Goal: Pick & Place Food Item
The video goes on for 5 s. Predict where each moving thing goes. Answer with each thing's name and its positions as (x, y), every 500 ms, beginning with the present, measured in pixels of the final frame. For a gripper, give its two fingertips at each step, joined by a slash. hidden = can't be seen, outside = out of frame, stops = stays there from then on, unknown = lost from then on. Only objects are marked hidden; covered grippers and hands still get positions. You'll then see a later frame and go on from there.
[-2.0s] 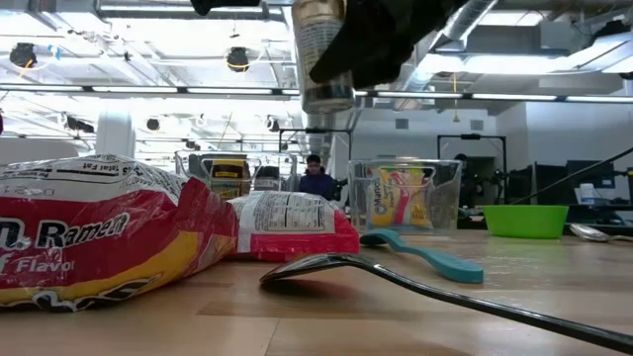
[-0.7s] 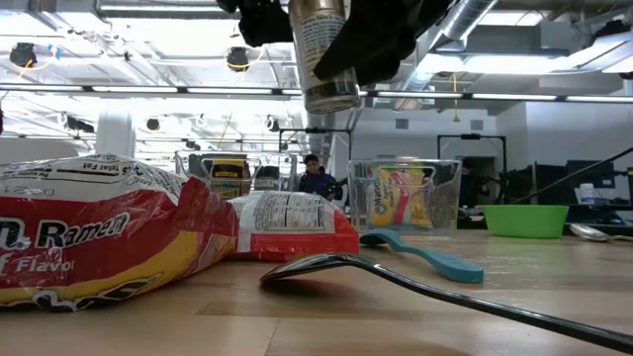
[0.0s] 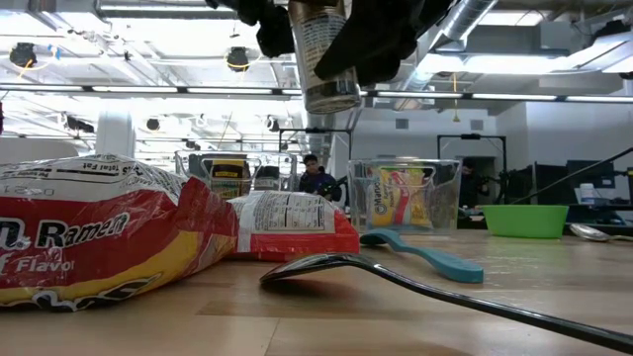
clear spice jar: (323, 49) (323, 49) (324, 49) (324, 49) (324, 51) (317, 58) (308, 67) (299, 75) (286, 98) (273, 121) (262, 144)
robot's left gripper: (332, 46)/(333, 5) (332, 48)/(333, 12) (332, 46)/(332, 16) (332, 47)/(332, 17) (331, 46)/(332, 16) (330, 50)/(330, 21) (324, 64)/(325, 39) (307, 71)/(309, 50) (268, 72)/(275, 59) (261, 103)/(274, 92) (265, 132)/(283, 125)
robot's right gripper: (320, 74)/(325, 92) (319, 74)/(325, 92) (319, 74)/(325, 92) (319, 73)/(324, 92) (318, 71)/(324, 92) (313, 68)/(324, 101) (339, 91)/(349, 122) (349, 77)/(360, 111) (356, 59)/(374, 90) (356, 61)/(372, 86) (357, 64)/(372, 86)

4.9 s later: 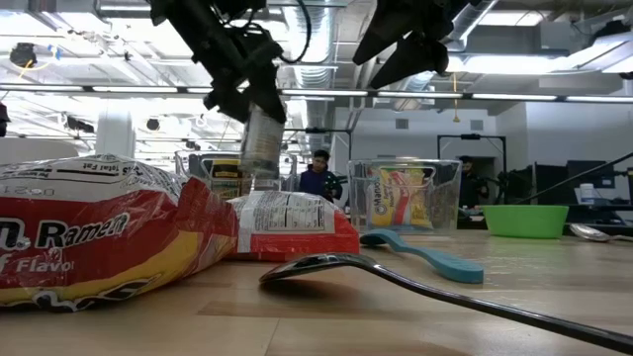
clear spice jar: (262, 139) (264, 162) (262, 176) (259, 186) stops
robot's left gripper: (265, 129)/(282, 121) (261, 147)/(283, 141) (256, 161)/(279, 154) (251, 168)/(273, 163) (259, 174)/(281, 168) (257, 175)/(279, 169) (254, 174)/(278, 168) (250, 176)/(275, 171) (251, 175)/(278, 169) (255, 137)/(280, 122) (257, 60)/(268, 22)

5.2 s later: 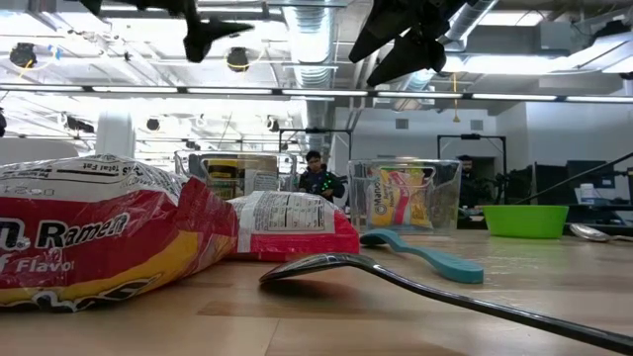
robot's left gripper: (254, 24)/outside outside outside outside outside (222, 2)/outside outside outside stops
robot's right gripper: (353, 61)/(369, 83) (354, 61)/(369, 83) (354, 61)/(369, 83) (379, 80)/(400, 106) (472, 134)/(501, 140) (537, 156)/(577, 150) (560, 162)/(571, 161) (590, 191)/(590, 191) (603, 205)/(603, 205) (613, 210)/(613, 210) outside

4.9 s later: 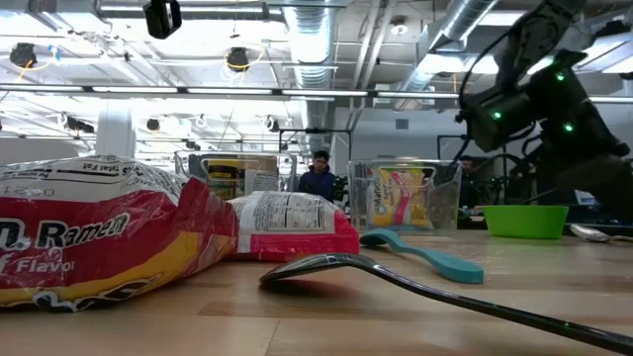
silver spoon: (609, 234) (603, 235) (587, 236) (582, 236) stops
robot's right gripper: (631, 225)/(631, 225) outside (592, 235)/(592, 235) (587, 207)/(587, 207) (579, 188)/(579, 188) (571, 184)/(571, 184) (587, 212)/(587, 212) (570, 228)/(570, 228) (577, 232)/(580, 232) (569, 233)/(585, 234) (572, 239)/(587, 240)

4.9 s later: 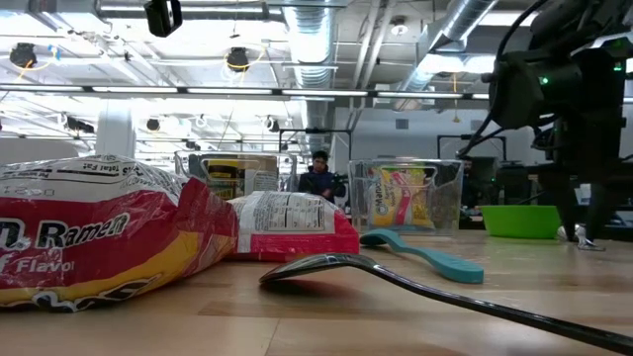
silver spoon: (582, 236) (582, 236) (580, 237) (579, 235) (577, 220) (577, 184) (537, 127) (481, 90) (435, 71) (405, 67) (381, 68)
robot's left gripper: outside outside outside outside outside outside outside (245, 1)/outside (253, 26)/(257, 9) (284, 51)/(288, 34) (293, 57)/(299, 33)
robot's right gripper: (572, 239)/(587, 240) (572, 245)/(587, 246) (579, 244)/(582, 244) (579, 244)/(582, 244) (578, 226)/(579, 226) (579, 185)/(580, 185) (526, 126)/(527, 126) (474, 93)/(475, 93) (429, 72)/(429, 72) (408, 72)/(408, 72) (378, 73)/(378, 73)

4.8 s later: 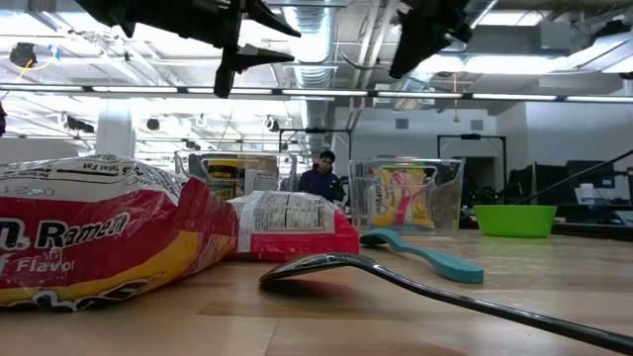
silver spoon: (393, 69) (364, 67) (341, 65) (341, 64) (330, 59) (316, 52) (316, 52) (316, 55) (316, 57) stops
robot's left gripper: (293, 56)/(298, 35) (292, 60)/(299, 32) (290, 65)/(298, 38) (290, 64)/(297, 41) (289, 65)/(298, 38) (288, 66)/(297, 40) (300, 67)/(308, 40) (301, 61)/(307, 42) (301, 63)/(305, 49) (301, 63)/(305, 49) (303, 57)/(304, 53)
robot's right gripper: (393, 76)/(393, 76) (358, 72)/(359, 72) (343, 69)/(343, 69) (343, 70)/(344, 70) (323, 61)/(324, 61) (310, 54)/(310, 54) (307, 52)/(308, 52) (318, 61)/(319, 61) (317, 60)/(317, 61) (312, 56)/(312, 56) (311, 56)/(311, 56)

